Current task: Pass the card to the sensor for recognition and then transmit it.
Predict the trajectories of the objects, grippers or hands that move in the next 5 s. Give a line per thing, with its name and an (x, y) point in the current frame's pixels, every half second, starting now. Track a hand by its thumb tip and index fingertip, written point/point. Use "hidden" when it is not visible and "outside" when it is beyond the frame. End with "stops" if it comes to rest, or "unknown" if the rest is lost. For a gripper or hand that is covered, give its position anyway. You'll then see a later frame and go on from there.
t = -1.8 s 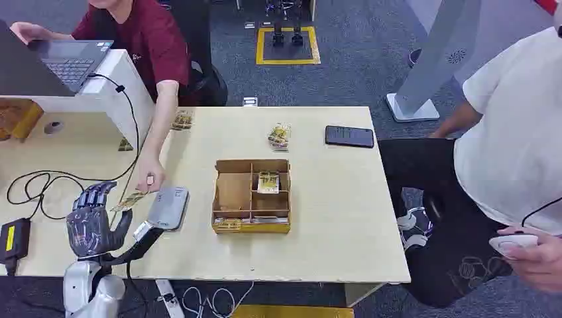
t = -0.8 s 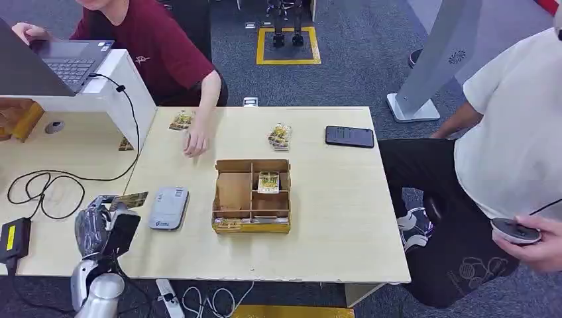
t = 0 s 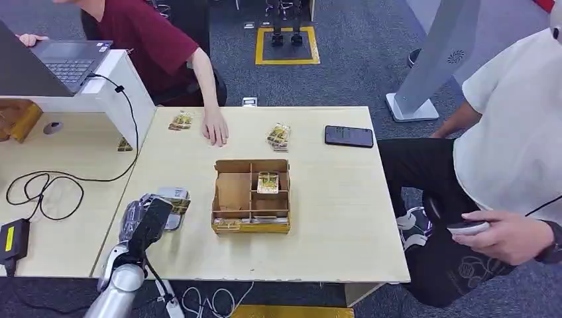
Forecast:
yellow printed card: (174, 206) (164, 200) (182, 201) (162, 176) (145, 175) (137, 180) (139, 184) (140, 190) (140, 197) (148, 199) (161, 191)
grey card reader: (169, 208) (161, 205) (157, 203) (157, 203) (157, 203) (157, 203) (157, 203) (157, 203) (157, 203) (161, 203) (172, 199)
white handheld controller: (470, 229) (487, 218) (538, 189) (513, 218) (499, 239) (500, 247) (498, 250) (478, 253) (470, 248) (474, 232) (489, 202)
robot hand: (158, 205)/(155, 196) (160, 198)/(155, 190) (170, 198)/(164, 190) (148, 175)/(142, 166) (134, 173)/(129, 165) (129, 178)/(125, 171) (129, 181)/(125, 174) (130, 186)/(126, 179) (135, 194)/(132, 187) (144, 195)/(139, 187) (149, 179)/(145, 170)
right hand of person in red: (205, 136)/(212, 144) (211, 135)/(217, 145) (203, 130)/(210, 142) (195, 115)/(205, 131) (168, 136)/(172, 150) (162, 149)/(163, 158) (179, 141)/(184, 145) stops
hand of person in white: (463, 215)/(453, 237) (484, 204)/(466, 223) (545, 176)/(522, 194) (512, 203)/(497, 227) (493, 223)/(481, 248) (493, 231)/(481, 256) (491, 234)/(479, 258) (470, 239)/(461, 262) (461, 234)/(453, 257) (468, 217)/(457, 240) (488, 184)/(473, 208)

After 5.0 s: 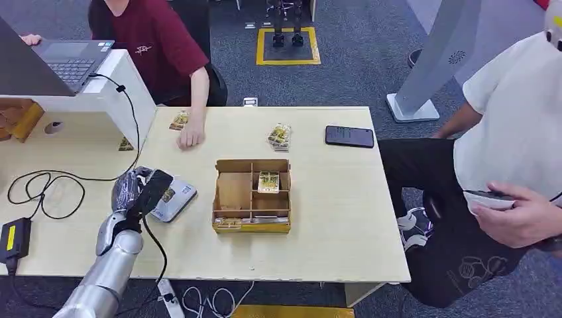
yellow printed card: (161, 191) (128, 155) (110, 136) (117, 141) (162, 133) (184, 119) (182, 122) (178, 119) (143, 58) hidden hidden
white handheld controller: (489, 202) (475, 210) (469, 216) (479, 210) (525, 179) hidden (524, 168) (496, 174) (483, 175) (469, 180) (459, 184)
robot hand: (149, 179)/(145, 170) (118, 151)/(113, 143) (97, 138)/(92, 130) (99, 148)/(84, 132) (140, 160)/(90, 130) (176, 216)/(146, 161) (185, 255)/(168, 212) (213, 273)/(218, 239) (225, 255)/(231, 219) (230, 251)/(238, 214) (228, 249)/(235, 211)
right hand of person in red: (179, 142)/(183, 148) (154, 142)/(159, 158) (134, 142)/(137, 157) (133, 141)/(130, 147) (172, 129)/(172, 134) (191, 117)/(195, 124) (181, 112)/(191, 121) (173, 109)/(182, 116) (143, 52)/(147, 61) (114, 36)/(113, 43) (107, 35)/(101, 40)
left hand of person in red: (45, 40)/(35, 44) (45, 40)/(35, 44) (45, 40)/(35, 44) (45, 40)/(35, 44) (45, 40)/(35, 44) (40, 39)/(32, 43) (44, 39)/(35, 43) (48, 39)/(37, 43) (58, 39)/(41, 40) outside outside
hand of person in white: (488, 184)/(473, 208) (470, 192)/(464, 219) (460, 199)/(459, 225) (470, 196)/(463, 217) (533, 170)/(501, 179) outside (510, 163)/(511, 181) (482, 170)/(486, 186) (468, 171)/(472, 186) (459, 178)/(461, 192) (451, 183)/(453, 197)

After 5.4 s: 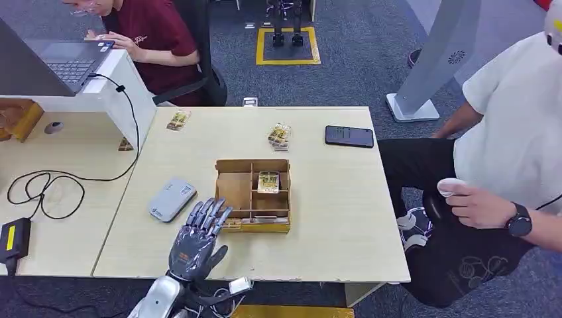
yellow printed card: (228, 225) (228, 225) (228, 225) (234, 240) (240, 255) (244, 264) (244, 264) hidden hidden (244, 264) (244, 264)
white handheld controller: (453, 188) (451, 191) (456, 192) (467, 185) (478, 178) (489, 166) (495, 151) (477, 151) (458, 151) (451, 154) (449, 152)
robot hand: (226, 247)/(231, 208) (225, 245)/(227, 206) (223, 237)/(225, 207) (219, 235)/(220, 213) (215, 234)/(215, 218) (220, 240)/(217, 218) (239, 253)/(231, 211) (252, 256)/(252, 214) (264, 258)/(273, 218) (262, 244)/(269, 203) (260, 243)/(267, 202)
right hand of person in red: (105, 35)/(96, 39) (107, 35)/(100, 40) (109, 40)/(105, 45) (133, 63)/(135, 66) (158, 86)/(164, 88) (174, 102)/(184, 105) (178, 109)/(187, 115) (178, 109)/(186, 117) stops
left hand of person in red: (95, 36)/(90, 32) (95, 40)/(89, 37) outside outside outside (47, 27)/(34, 25) (47, 39)/(32, 43) outside outside outside outside
hand of person in white: (445, 186)/(447, 200) (443, 191)/(445, 203) (443, 194)/(448, 206) (453, 185)/(458, 198) (463, 177)/(467, 190) (474, 163)/(478, 178) (480, 148)/(483, 162) (462, 148)/(466, 162) (445, 148)/(450, 162) (437, 151)/(443, 165) (435, 150)/(440, 163)

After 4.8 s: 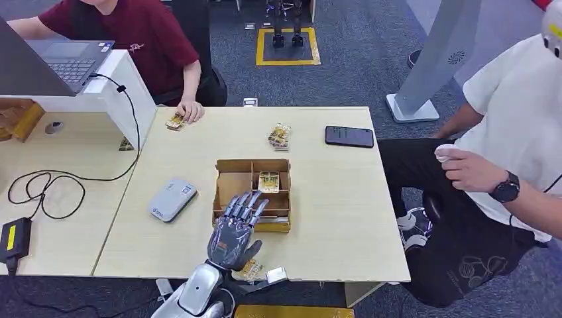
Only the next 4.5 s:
yellow printed card: (256, 221) (256, 221) (256, 221) (256, 221) (256, 221) (266, 221) (265, 221) (239, 190) (182, 137) (167, 119)
white handheld controller: (450, 154) (447, 149) (438, 152) (438, 152) (441, 154) (445, 155) (489, 137) (485, 143) (436, 152) (423, 158)
robot hand: (259, 242)/(267, 201) (261, 245)/(268, 204) (265, 238)/(269, 195) (263, 234)/(265, 191) (264, 233)/(267, 195) (260, 223)/(262, 216) (259, 223)/(259, 215) (232, 193)/(235, 186) (176, 142)/(179, 135) (160, 123)/(162, 115)
right hand of person in red: (178, 110)/(184, 119) (178, 110)/(184, 119) (178, 110)/(184, 119) (178, 110)/(184, 119) (178, 110)/(184, 119) (178, 110)/(184, 119) (178, 110)/(184, 119) (179, 111)/(185, 120) (178, 104)/(181, 116) (164, 108)/(169, 119)
hand of person in white: (436, 152)/(442, 165) (433, 148)/(438, 161) (427, 151)/(429, 163) (426, 151)/(429, 163) (429, 156)/(431, 165) (433, 157)/(436, 167) (476, 138)/(476, 152) (473, 146)/(470, 159) (426, 156)/(425, 168) (413, 162)/(413, 173)

